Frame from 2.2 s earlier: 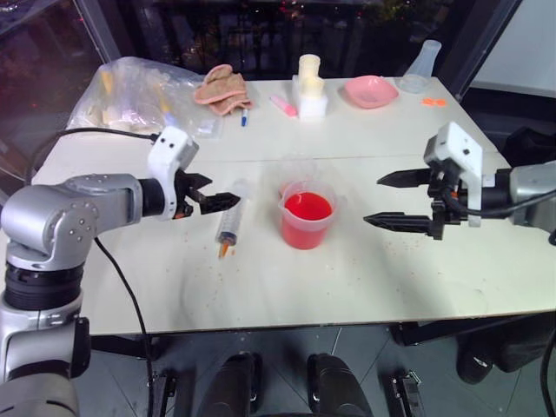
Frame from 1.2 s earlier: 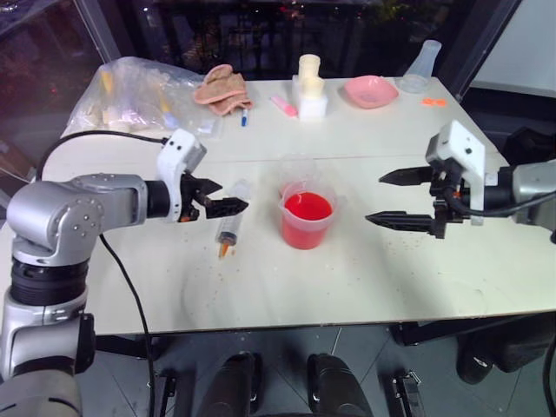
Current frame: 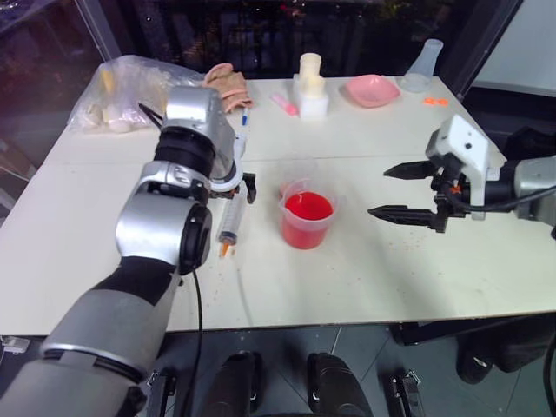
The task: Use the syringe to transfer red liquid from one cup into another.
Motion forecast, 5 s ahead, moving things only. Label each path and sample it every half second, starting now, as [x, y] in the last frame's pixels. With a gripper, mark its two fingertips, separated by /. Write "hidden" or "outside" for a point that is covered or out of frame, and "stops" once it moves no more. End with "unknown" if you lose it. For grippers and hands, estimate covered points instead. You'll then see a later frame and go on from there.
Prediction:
clear syringe with orange tip: [232, 217] [232, 216] [227, 175] [266, 83] [330, 97] [337, 150] [332, 160] [326, 162] [322, 162] [322, 158] [322, 133]
left gripper: [252, 200]/[211, 195] [248, 210]/[219, 207] [238, 164]/[217, 163] [284, 56]/[261, 56] [356, 76]/[333, 65] [363, 139]/[343, 120] [357, 149]/[338, 130] [351, 153]/[331, 134] [344, 155]/[325, 137] [343, 155]/[323, 137] [344, 130]/[322, 114]
right gripper: [367, 211]/[383, 174] [367, 211]/[384, 174] [369, 207]/[388, 171] [373, 166]/[399, 139] [379, 112]/[410, 98] [365, 101]/[394, 94] [336, 118]/[367, 111] [324, 126]/[347, 119] [319, 125]/[335, 119] [320, 117]/[338, 110] [329, 104]/[351, 98]

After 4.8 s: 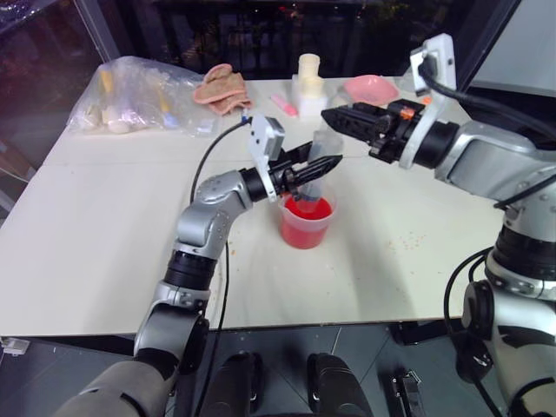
clear syringe with orange tip: [322, 156] [322, 99] [308, 74] [302, 102] [300, 111] [298, 117] [300, 122] [307, 124] [305, 125] [296, 117] [272, 79]
left gripper: [343, 156]/[323, 138] [344, 91]/[319, 78] [330, 64]/[302, 56] [321, 95]/[294, 88] [319, 104]/[291, 98] [317, 110]/[290, 103] [318, 115]/[292, 108] [326, 111]/[299, 104] [324, 110]/[298, 103] [311, 102]/[287, 95] [285, 53]/[262, 50]
right gripper: [321, 113]/[343, 107] [340, 91]/[363, 85] [341, 77]/[364, 72] [315, 66]/[342, 61] [303, 71]/[327, 65] [299, 70]/[317, 65] [301, 75]/[314, 70] [308, 80]/[322, 75] [306, 89]/[321, 84] [293, 104]/[315, 97] [342, 118]/[365, 113]

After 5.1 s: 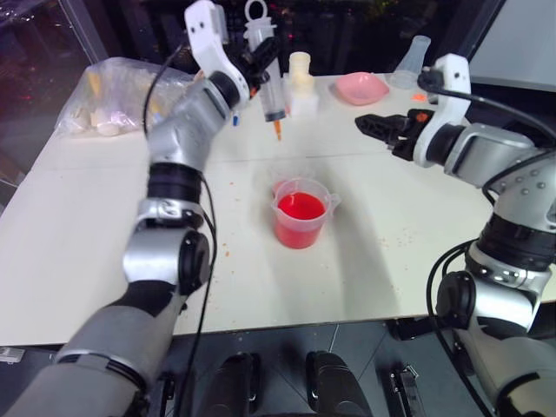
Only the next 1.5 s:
clear syringe with orange tip: [267, 70] [216, 175] [214, 225] [217, 225]
left gripper: [279, 41]/[256, 39] [228, 162]/[208, 160] [228, 211]/[205, 209] [249, 161]/[214, 149]
right gripper: [354, 121]/[378, 116] [359, 156]/[382, 145] [356, 159]/[380, 147] [361, 165]/[385, 152]

